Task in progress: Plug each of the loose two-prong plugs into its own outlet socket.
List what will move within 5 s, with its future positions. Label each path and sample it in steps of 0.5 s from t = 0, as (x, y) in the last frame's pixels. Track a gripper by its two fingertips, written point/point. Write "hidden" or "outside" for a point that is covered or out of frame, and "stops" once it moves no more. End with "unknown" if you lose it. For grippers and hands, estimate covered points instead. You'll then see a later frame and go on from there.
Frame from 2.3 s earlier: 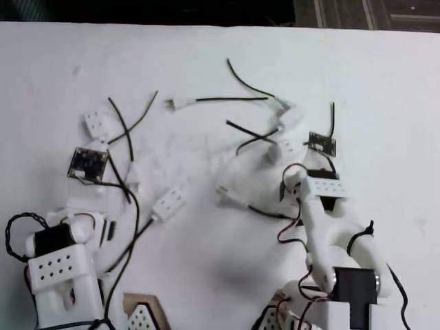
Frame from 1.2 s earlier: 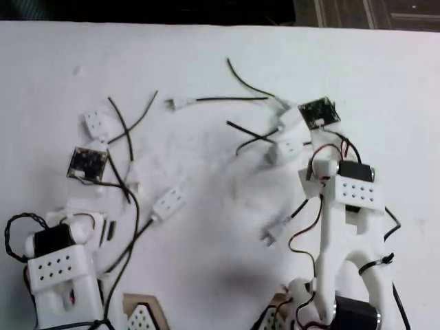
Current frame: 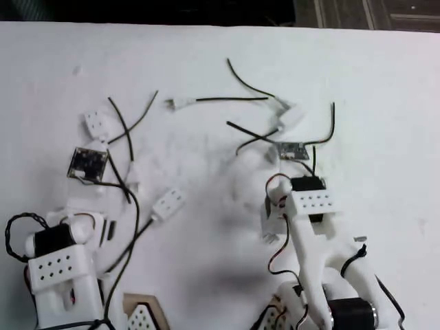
white two-prong plug with black cord: (296, 203) (295, 204) (286, 205) (271, 206) (256, 208) (241, 210) (239, 208) (239, 206) (239, 206) (229, 204) (195, 183)
white outlet socket with black cord: (300, 144) (300, 144) (300, 144) (296, 141) (291, 138) (287, 135) stops
white two-prong plug with black cord: (269, 140) (269, 140) (269, 141) (255, 153) (241, 165) (227, 177) stops
right gripper: (276, 223)/(293, 224) (276, 224)/(291, 225) (268, 223)/(280, 223) (262, 227)/(274, 225) (256, 230)/(267, 226) (250, 234)/(260, 227) (247, 232)/(257, 225) (246, 230)/(256, 223) (244, 227)/(253, 220) (237, 225)/(247, 218) (213, 212)/(222, 204)

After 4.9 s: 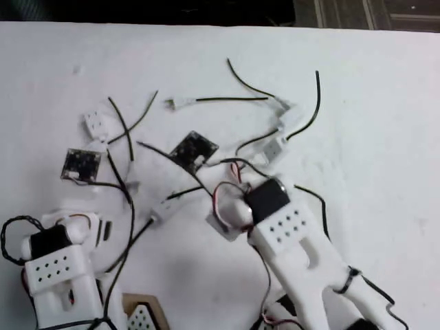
white two-prong plug with black cord: (199, 186) (180, 175) (168, 157) (166, 150) (163, 162) (162, 166) (160, 168) (168, 178) (177, 173) (183, 156) (189, 139)
white outlet socket with black cord: (156, 217) (156, 217) (156, 217) (156, 217) (156, 217) (156, 217) (156, 217) (156, 217) (159, 210) (165, 200) (171, 189)
white two-prong plug with black cord: (227, 177) (227, 175) (225, 171) (223, 166) stops
right gripper: (217, 213)/(226, 205) (196, 208)/(206, 199) (180, 192)/(191, 184) (173, 179)/(184, 173) (168, 184)/(179, 178) (167, 188)/(179, 182) (167, 189)/(178, 184) (170, 196)/(182, 189) (177, 194)/(188, 186) (183, 181)/(194, 174) (189, 169)/(201, 163)

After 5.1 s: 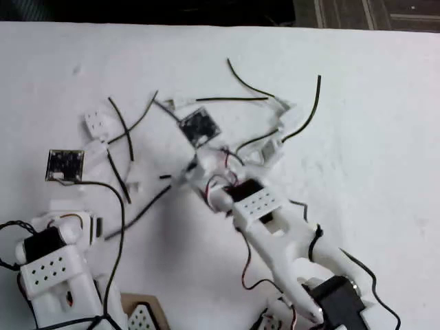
white two-prong plug with black cord: (190, 135) (226, 115) (253, 101) (258, 100) stops
white outlet socket with black cord: (172, 187) (205, 157) (225, 139) stops
white outlet socket with black cord: (105, 141) (105, 141) (105, 141) (105, 141) (105, 141) (105, 141) (105, 141) (107, 141) (117, 137) (146, 152) (175, 195)
left gripper: (90, 222)/(78, 222) (90, 222)/(78, 222) (90, 222)/(78, 222) (80, 213)/(66, 213) (74, 198)/(58, 193) (85, 182)/(66, 164) (93, 170)/(75, 146) (99, 165)/(85, 145) (109, 164)/(95, 142) (136, 182)/(125, 157) (163, 224)/(152, 199)
right gripper: (190, 167)/(202, 160) (227, 142)/(240, 137) (246, 125)/(264, 121) (237, 147)/(256, 142) (231, 169)/(249, 166) (233, 168)/(252, 164) (235, 167)/(254, 164) (236, 167)/(254, 163) (239, 166)/(257, 163) (246, 164)/(264, 162) (254, 161)/(273, 160)

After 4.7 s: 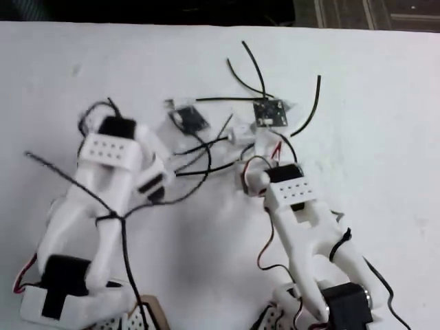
white two-prong plug with black cord: (258, 100) (258, 100) (258, 100) (258, 100) (258, 100) (258, 100) (261, 99) (266, 98) (278, 101) (302, 113) (303, 113)
white outlet socket with black cord: (228, 139) (228, 139) (228, 139) (228, 139) (228, 139) (228, 139) (228, 139) (228, 138) (233, 130) (244, 119) (247, 120)
white outlet socket with black cord: (170, 171) (179, 212) stops
left gripper: (158, 201)/(148, 174) (167, 239)/(155, 215) (154, 211)/(135, 187) (110, 212)/(86, 192) (108, 218)/(85, 204) (105, 223)/(84, 215) stops
right gripper: (252, 162)/(269, 161) (256, 160)/(275, 160) (256, 160)/(275, 160) (232, 134)/(253, 134) (204, 124)/(224, 127) (176, 115)/(195, 120) (187, 111)/(205, 120) (208, 107)/(225, 118) (226, 93)/(244, 104) (235, 96)/(252, 104) (239, 95)/(254, 101)

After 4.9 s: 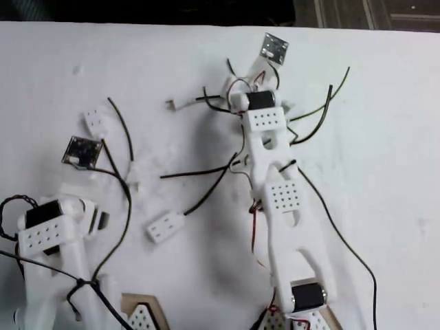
white outlet socket with black cord: (246, 119) (252, 123) (251, 121) (250, 123) (249, 127) stops
white two-prong plug with black cord: (205, 99) (203, 98) (203, 98) (202, 105) (201, 116) (199, 126) stops
right gripper: (238, 95)/(254, 102) (242, 93)/(254, 98) (241, 90)/(253, 92) (237, 98)/(248, 98) (230, 115)/(242, 113) (220, 129)/(233, 124) (202, 130)/(215, 121) (198, 131)/(210, 122) (201, 131)/(213, 122) (203, 131)/(216, 122) (202, 121)/(217, 110)

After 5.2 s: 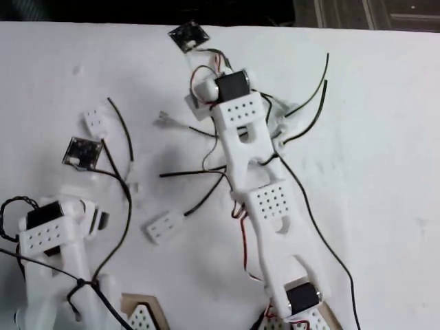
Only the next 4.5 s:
white two-prong plug with black cord: (197, 129) (197, 129) (196, 127) (191, 113) (191, 122) (203, 179) (209, 223) (213, 248) (217, 246) (219, 244)
right gripper: (201, 117)/(218, 105) (191, 127)/(205, 115) (181, 131)/(191, 120) (172, 111)/(181, 102) (175, 111)/(185, 102) (195, 159)/(205, 150) (200, 198)/(210, 189) (204, 221)/(215, 213) (206, 221)/(217, 213) (208, 221)/(219, 213)

